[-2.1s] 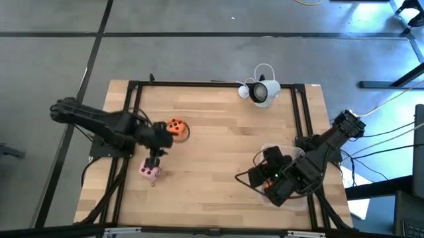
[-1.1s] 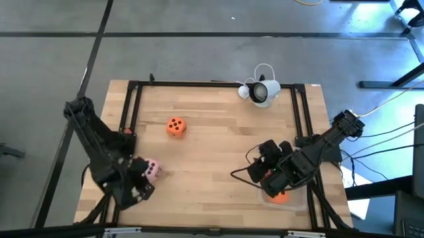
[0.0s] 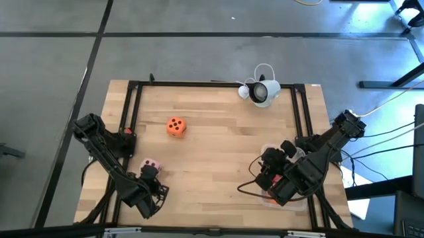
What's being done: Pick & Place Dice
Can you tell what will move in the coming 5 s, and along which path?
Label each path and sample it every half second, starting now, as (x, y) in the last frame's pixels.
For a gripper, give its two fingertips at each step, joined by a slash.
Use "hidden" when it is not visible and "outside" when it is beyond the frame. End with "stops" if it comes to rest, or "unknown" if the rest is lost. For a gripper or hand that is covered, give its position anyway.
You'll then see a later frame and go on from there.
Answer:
robot's left gripper: (150, 183)/(156, 186) (150, 184)/(157, 186) (150, 184)/(156, 185) (151, 185)/(156, 187) (154, 187)/(154, 187) (159, 194)/(159, 194) (181, 188)/(181, 188) (204, 176)/(204, 176) (220, 172)/(220, 173) (222, 167)/(222, 167) (222, 164)/(222, 165)
robot's right gripper: (259, 162)/(264, 155) (258, 161)/(264, 154) (259, 162)/(264, 155) (260, 163)/(265, 156) (260, 163)/(265, 156) (260, 166)/(265, 159) (259, 167)/(264, 160) (254, 163)/(258, 154) (241, 173)/(243, 162) (226, 176)/(229, 161) (220, 172)/(223, 158)

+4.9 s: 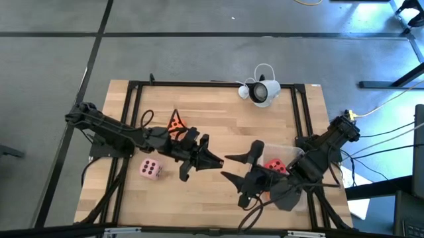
small metallic die: (221, 163) (222, 159) hidden hidden hidden (230, 162) (251, 156) hidden hidden hidden hidden
robot's left gripper: (222, 165)/(222, 165) (223, 161)/(223, 162) (223, 161)/(222, 161) (224, 157)/(223, 158) (224, 156)/(223, 158) (224, 159)/(223, 161) (221, 167)/(220, 170) (213, 168)/(212, 171) (199, 162)/(199, 166) (196, 161)/(196, 164) (194, 160)/(194, 164)
robot's right gripper: (221, 171)/(225, 156) (218, 166)/(220, 153) (216, 162)/(218, 154) (217, 160)/(218, 155) (219, 161)/(220, 157) (226, 161)/(227, 158) (246, 155)/(247, 152) (269, 166)/(271, 163) (286, 182)/(288, 180) (275, 189)/(277, 187) (269, 185)/(271, 183)

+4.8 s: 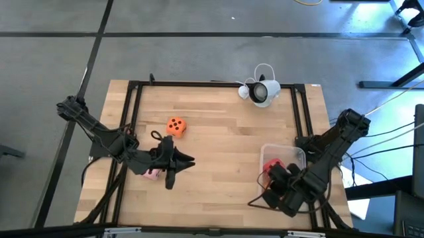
robot's left gripper: (194, 160)/(194, 164) (193, 161)/(194, 164) (193, 161)/(194, 164) (194, 157)/(195, 160) (197, 145)/(199, 150) (205, 136)/(207, 147) (192, 148)/(192, 160) (158, 163)/(162, 173) (141, 165)/(145, 168) (135, 166)/(137, 167) (138, 170)/(138, 170)

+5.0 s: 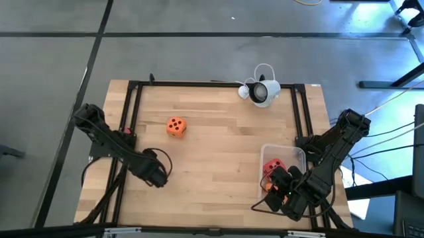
large pink die: hidden hidden hidden (191, 186) (191, 186) (197, 179) (210, 171) stops
robot's left gripper: (138, 170)/(138, 170) (159, 174)/(159, 174) (183, 178)/(183, 178) (181, 173)/(181, 173) (173, 190)/(173, 190) (191, 187)/(191, 187) (202, 180)/(202, 180) (197, 181)/(197, 182) (185, 185)/(185, 185) stops
robot's right gripper: (269, 190)/(274, 185) (269, 190)/(274, 185) (263, 193)/(268, 187) (265, 192)/(269, 186) (259, 190)/(262, 181) (251, 186)/(253, 178) (237, 187)/(237, 177) (223, 189)/(220, 175) (216, 183)/(213, 171) (212, 184)/(207, 171) (209, 176)/(205, 163)

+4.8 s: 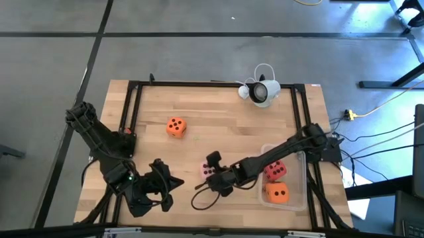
small metallic die: (264, 189) (264, 189) (264, 189) (264, 189) (264, 189) (271, 190) (276, 190) (276, 190) hidden hidden hidden
large pink die: (211, 171) (211, 170) (212, 169) (213, 168) (230, 163) (259, 158) (272, 154) (279, 163) (289, 173) hidden hidden
clear plastic container: (283, 177) (283, 177) (283, 177) (283, 177) (283, 177) (291, 179) (296, 180) (296, 180) (296, 180) (296, 180) (290, 180)
large red die: (274, 170) (274, 170) (274, 170) (274, 170) (274, 170) hidden (287, 173) (287, 173) (287, 173) (287, 172) (281, 171)
large orange die: (277, 192) (277, 192) (277, 192) (277, 192) (277, 192) (285, 193) (290, 194) (289, 194) (288, 194) hidden hidden
robot's right gripper: (211, 179)/(206, 165) (208, 174)/(206, 164) (207, 175)/(207, 165) (211, 175)/(211, 165) (221, 170)/(223, 162) (261, 162)/(264, 155) (266, 153)/(270, 147) (281, 156)/(284, 151) (293, 168)/(296, 163) (285, 182)/(288, 177) (274, 179)/(277, 174)

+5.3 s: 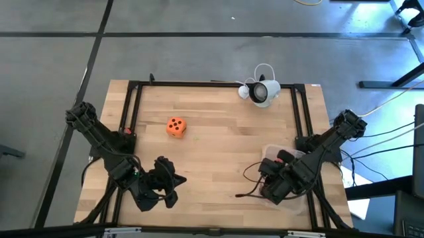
clear plastic container: (284, 179) (276, 176) stops
robot's left gripper: (185, 180)/(185, 180) (187, 178)/(187, 179) (187, 178)/(187, 179) (187, 178)/(187, 179) (187, 178)/(187, 179) (187, 179)/(187, 179) (187, 169)/(187, 169) (188, 147)/(190, 151) (188, 127)/(192, 138) (195, 129)/(199, 137) (195, 130)/(196, 139)
robot's right gripper: (267, 177)/(269, 172) (271, 174)/(273, 169) (272, 173)/(274, 169) (271, 174)/(274, 170) (271, 176)/(275, 170) (269, 183)/(279, 167) (270, 179)/(281, 165) (272, 182)/(279, 170) (269, 177)/(276, 168) stops

